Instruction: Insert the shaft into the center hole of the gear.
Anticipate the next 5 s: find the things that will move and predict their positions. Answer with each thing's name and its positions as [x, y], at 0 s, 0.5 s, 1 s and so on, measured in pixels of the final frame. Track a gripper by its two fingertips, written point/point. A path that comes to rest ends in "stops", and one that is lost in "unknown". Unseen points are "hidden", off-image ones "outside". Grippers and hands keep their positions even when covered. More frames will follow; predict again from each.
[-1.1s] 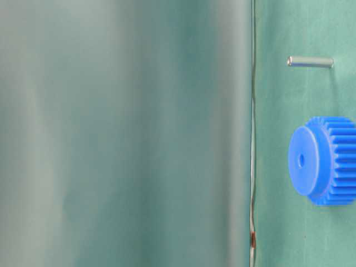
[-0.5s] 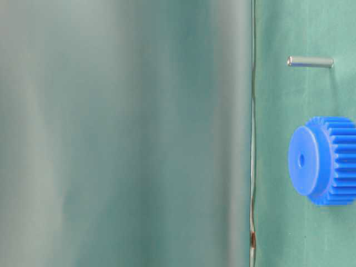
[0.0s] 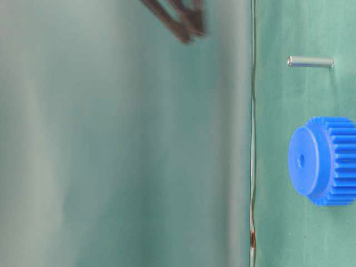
metal shaft: [310, 62] [310, 62] [310, 62] [310, 63] [281, 62] [246, 59] [252, 105] [252, 162] [272, 162] [282, 165] [280, 164]
black robot gripper: [201, 36]/[187, 43] [291, 62]/[266, 61] [297, 63]/[278, 64] [297, 66]/[288, 68] [265, 64]/[259, 65] [230, 60]/[224, 62] [234, 107]/[228, 109] [236, 164]/[231, 165] [254, 165]/[249, 166] [266, 171]/[261, 173] [264, 168]/[259, 170]

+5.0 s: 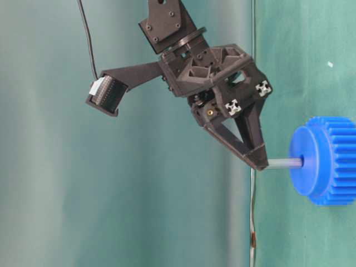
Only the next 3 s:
metal shaft: [280, 164] [272, 160] [268, 159] [278, 160] [280, 161] [283, 161] [293, 160]
black robot gripper: [264, 168]/[259, 170] [256, 164]/[251, 165] [252, 162]/[247, 164] [263, 163]/[258, 165] [265, 164]/[260, 166] [268, 164]/[263, 166] [278, 164]/[273, 165]

